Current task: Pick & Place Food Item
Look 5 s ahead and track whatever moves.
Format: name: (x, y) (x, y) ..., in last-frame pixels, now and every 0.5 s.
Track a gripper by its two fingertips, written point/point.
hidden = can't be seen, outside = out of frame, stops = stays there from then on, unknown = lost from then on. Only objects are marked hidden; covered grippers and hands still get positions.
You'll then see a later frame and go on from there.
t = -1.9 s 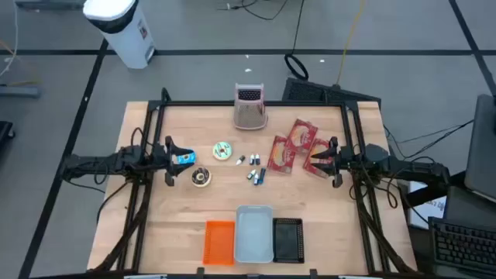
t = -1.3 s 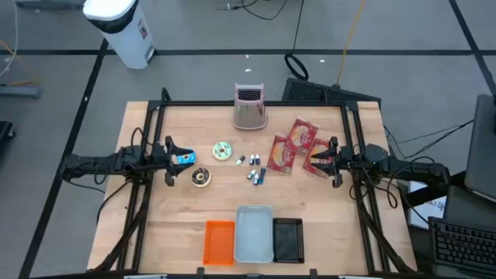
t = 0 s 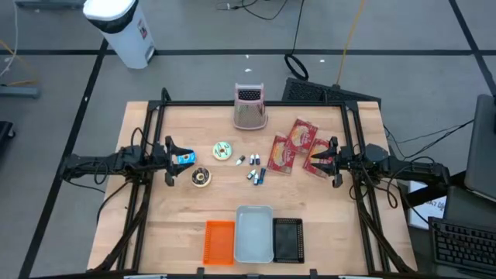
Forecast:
robot's right gripper: (310, 166)/(310, 160) (310, 166)/(310, 160) (310, 166)/(310, 160) (310, 166)/(310, 160) (310, 166)/(310, 160) (313, 161)/(312, 156) (315, 160)/(314, 154) (311, 141)/(316, 133) (315, 144)/(325, 136) (316, 143)/(325, 136) (318, 144)/(324, 140)

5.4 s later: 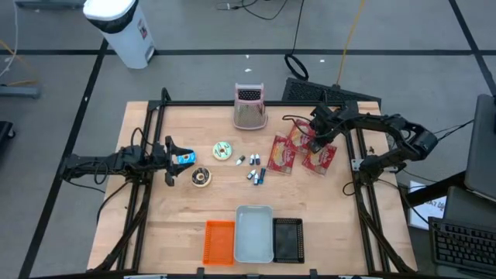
red snack packet: (319, 157) (319, 147) (301, 144) (285, 165) (274, 175) (268, 165) (267, 156) (268, 154) (270, 153) (267, 158) (263, 167)
robot's left gripper: (194, 152)/(194, 163) (194, 152)/(194, 163) (194, 152)/(194, 163) (193, 152)/(194, 163) (190, 147)/(189, 157) (195, 139)/(197, 148) (236, 143)/(240, 153) (262, 147)/(266, 158) (264, 150)/(267, 158) (261, 155)/(261, 156) (259, 190)/(259, 190)
robot's right gripper: (320, 141)/(320, 141) (319, 129)/(319, 129) (307, 130)/(307, 130) (290, 158)/(290, 158) (276, 173)/(276, 173) (272, 155)/(272, 155) (271, 145)/(271, 145) (271, 144)/(271, 144) (270, 152)/(270, 152) (269, 158)/(271, 154) (281, 163)/(287, 151)

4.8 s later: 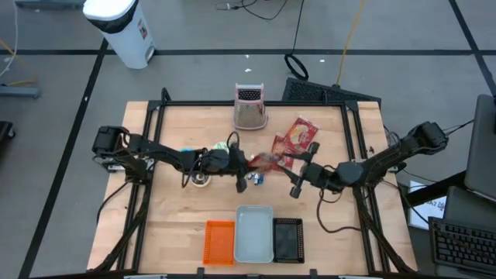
red snack packet: (264, 162) (262, 174) (259, 186) (260, 188) (260, 189) (253, 184) (256, 205) (259, 226) (260, 238) (258, 237) (257, 229)
robot's left gripper: (259, 168)/(260, 169) (255, 203)/(255, 204) (257, 190)/(257, 191) (255, 191)/(255, 192) (256, 190)/(256, 192) (250, 181)/(251, 184) (225, 159)/(227, 171) stops
robot's right gripper: (278, 164)/(283, 153) (277, 177)/(280, 163) (263, 198)/(262, 184) (267, 183)/(268, 169) (264, 187)/(265, 175) (262, 187)/(262, 187) (260, 201)/(260, 201) (266, 223)/(266, 223) (266, 237)/(266, 237) (261, 234)/(261, 233) (258, 230)/(254, 222)

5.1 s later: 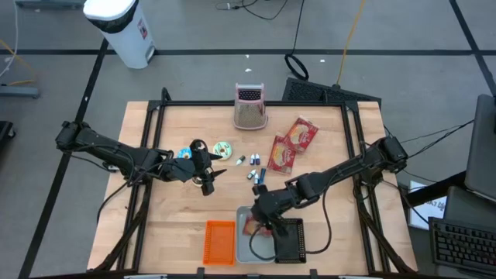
red snack packet: (257, 227) (259, 230) (258, 234) (258, 237) stops
red snack packet: (301, 135) (301, 135) (301, 135) (301, 135) (301, 135) (301, 135) (300, 135) (298, 136) (298, 133) (292, 130) (274, 150)
robot's left gripper: (223, 157)/(227, 169) (223, 157)/(227, 169) (223, 157)/(227, 169) (224, 156)/(228, 168) (227, 149)/(230, 160) (228, 145)/(231, 156) (227, 143)/(230, 154) (226, 143)/(229, 153) (226, 143)/(229, 153) (228, 139)/(232, 148) (243, 140)/(246, 149)
robot's right gripper: (256, 225)/(252, 215) (259, 231)/(254, 222) (255, 229)/(250, 221) (264, 197)/(262, 187) (288, 144)/(292, 137) (307, 121)/(314, 118) (307, 127)/(315, 122) (307, 131)/(312, 129) (310, 125)/(310, 125) (300, 119)/(300, 119) (279, 143)/(279, 143)

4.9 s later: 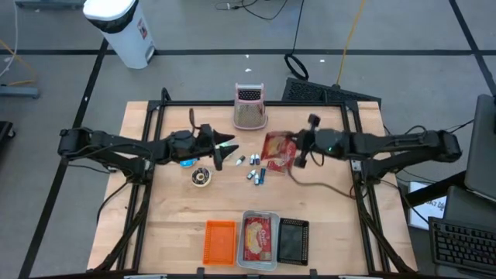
red snack packet: (277, 146) (264, 162) (261, 164) (259, 174) (256, 185) (256, 225) (259, 240) (259, 241) (257, 238) stops
robot's left gripper: (235, 136)/(239, 145) (253, 144)/(255, 155) (258, 146)/(260, 156) (258, 150)/(258, 151) (256, 171)/(256, 172) (255, 217)/(255, 217) (259, 234)/(259, 234) (260, 232)/(260, 234) (258, 222)/(259, 235) (257, 220)/(258, 236) (256, 210)/(256, 227)
robot's right gripper: (285, 136)/(285, 136) (271, 151)/(271, 151) (269, 153)/(269, 153) (269, 156)/(269, 155) (293, 141)/(295, 135) (296, 139)/(299, 134) (294, 151)/(295, 145) stops

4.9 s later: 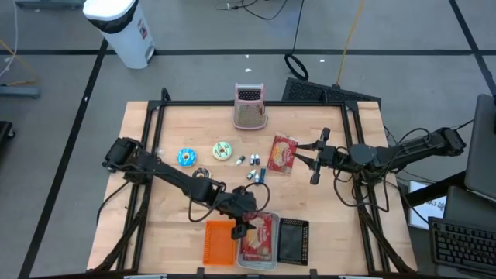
red snack packet: (282, 154) (282, 154) (282, 154) (281, 154) (279, 154) (280, 154) (280, 155) (279, 153) (278, 150) (276, 146) (272, 153)
robot's left gripper: (255, 211)/(256, 228) (241, 177)/(243, 196) (227, 160)/(230, 177) (229, 156)/(230, 172) (228, 151)/(230, 167) (228, 151)/(230, 167) (228, 151)/(230, 166) (228, 152)/(230, 166) (228, 152)/(230, 165) (229, 145)/(232, 157) (246, 148)/(250, 162)
robot's right gripper: (293, 152)/(295, 146) (292, 151)/(294, 145) (292, 138)/(295, 133) (289, 145)/(294, 136) (288, 146)/(292, 140) (287, 148)/(290, 143) (291, 139)/(295, 134) (290, 148)/(292, 143) (292, 144)/(292, 144) (289, 135)/(289, 135) (284, 150)/(284, 150)

